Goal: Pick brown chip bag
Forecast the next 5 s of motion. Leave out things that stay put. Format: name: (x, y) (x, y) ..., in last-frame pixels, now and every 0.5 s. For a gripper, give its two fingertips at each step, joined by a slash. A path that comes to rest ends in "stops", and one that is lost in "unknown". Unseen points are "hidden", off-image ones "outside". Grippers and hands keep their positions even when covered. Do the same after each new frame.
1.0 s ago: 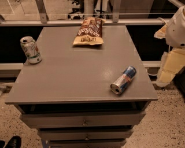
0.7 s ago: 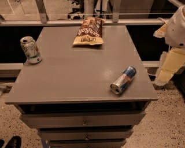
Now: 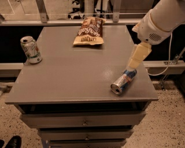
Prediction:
brown chip bag: (90, 32) (90, 32) (90, 32) (90, 32) (90, 32) (90, 32) (90, 32) (89, 32) (88, 31) (90, 30) (92, 26)
robot gripper with yellow fingers: (130, 69)/(133, 29) (112, 59)/(120, 24) (106, 55)/(115, 22) (101, 51)/(112, 21) (90, 42)/(103, 19) (80, 39)/(93, 19) (78, 39)/(90, 21) (78, 40)/(89, 24) (79, 39)/(89, 25) (83, 34)/(89, 26) (87, 26)/(91, 22)

